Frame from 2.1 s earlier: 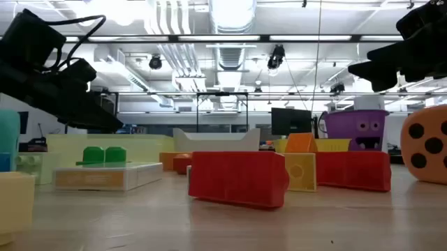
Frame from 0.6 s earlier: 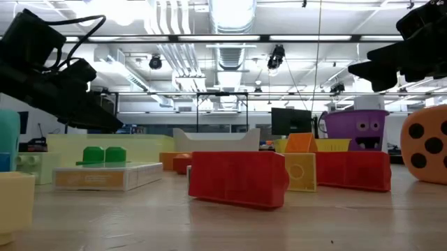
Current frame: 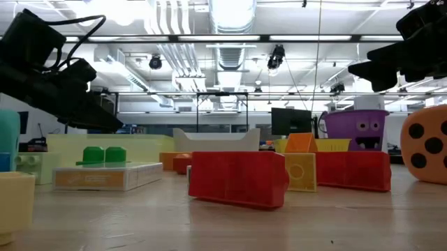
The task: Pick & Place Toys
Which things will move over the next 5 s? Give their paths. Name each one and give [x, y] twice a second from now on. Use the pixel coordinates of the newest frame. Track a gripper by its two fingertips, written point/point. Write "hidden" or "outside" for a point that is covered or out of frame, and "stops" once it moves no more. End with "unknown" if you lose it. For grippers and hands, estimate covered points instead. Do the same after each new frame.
robot's left gripper: [117, 131]/[121, 128] [115, 136]/[126, 117] [112, 142]/[127, 115] [133, 99]/[134, 67] [103, 89]/[102, 66] [74, 81]/[63, 65] [34, 58]/[6, 32] outside outside outside outside
robot's right gripper: [366, 58]/[348, 70] [366, 58]/[348, 70] [358, 71]/[345, 63] [372, 1]/[352, 22] [372, 0]/[352, 22] [371, 1]/[352, 22] [370, 3]/[352, 21] stops

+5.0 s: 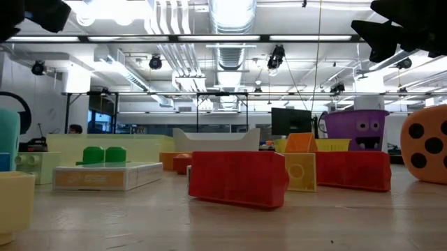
teal foam die: [1, 143] [1, 143] [2, 141] [2, 139] [3, 139] [3, 139] [3, 139] [18, 106] [85, 82] [139, 81] [149, 101]
robot's left gripper: outside outside outside outside outside outside outside [11, 89]/[8, 91] [108, 60]/[112, 62] [144, 68]/[147, 71] [147, 93]/[149, 98]

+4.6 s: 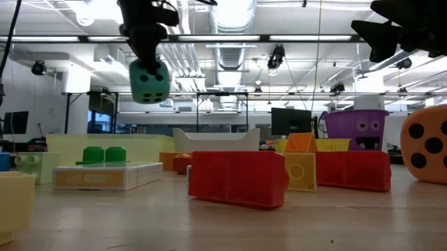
teal foam die: [149, 81] [149, 106] [147, 125] [145, 136] [145, 140] [146, 143] [146, 144] [147, 146] stops
robot's left gripper: [150, 70]/[153, 73] [148, 98]/[150, 103] [151, 118]/[151, 123] [149, 123]/[149, 128] [149, 126]/[149, 131] [149, 128]/[149, 134] [148, 133]/[147, 140] [148, 133]/[148, 140] [151, 123]/[152, 141] [153, 115]/[154, 130] [149, 100]/[151, 102]

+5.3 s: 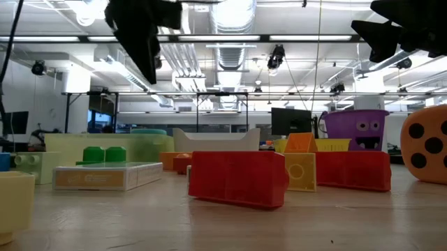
flat white and orange box: [108, 176] [108, 176] [108, 176] [108, 176] [108, 176] [108, 176] [104, 176] [109, 170] [129, 134] [188, 94] [208, 87]
robot's left gripper: [153, 84]/[148, 78] [131, 79]/[140, 53] [107, 117]/[145, 103] [101, 139]/[156, 130] [94, 165]/[152, 162] [96, 171]/[153, 169] [87, 185]/[143, 188] [95, 185]/[134, 189] [135, 136]/[171, 126] [202, 79]/[222, 71] [196, 98]/[209, 95]

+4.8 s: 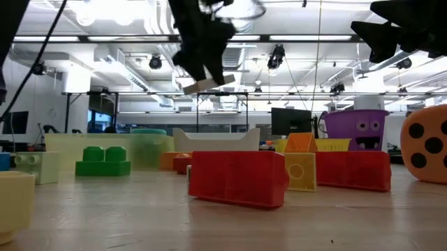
flat white and orange box: [209, 84] [206, 90] [204, 99] [209, 126] [211, 140] [212, 145] [212, 153] [212, 158] [212, 159] hidden hidden
robot's left gripper: [206, 89]/[218, 85] [195, 99]/[207, 97] [205, 101]/[216, 98] [210, 128]/[217, 129] [210, 145]/[212, 147] [212, 146]/[214, 148] [211, 160]/[213, 161] [211, 160]/[214, 161] [207, 160]/[213, 162] [202, 160]/[209, 162] [205, 145]/[211, 145]

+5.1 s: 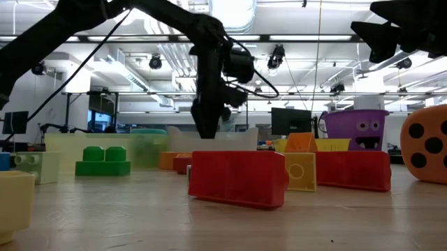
robot's left gripper: [204, 140]/[210, 139] [183, 110]/[190, 103] [178, 70]/[188, 54] [172, 64]/[180, 38] [169, 68]/[175, 43] [164, 64]/[167, 37] [156, 59]/[157, 31] [152, 63]/[153, 36] stops
robot's right gripper: [369, 8]/[351, 25] [369, 8]/[351, 25] [369, 8]/[351, 25] [369, 7]/[351, 24] outside/[363, 13] outside/[346, 33] [329, 33]/[334, 65] [337, 92]/[344, 102] [343, 118]/[349, 123] [348, 135]/[359, 139] [324, 140]/[347, 145]

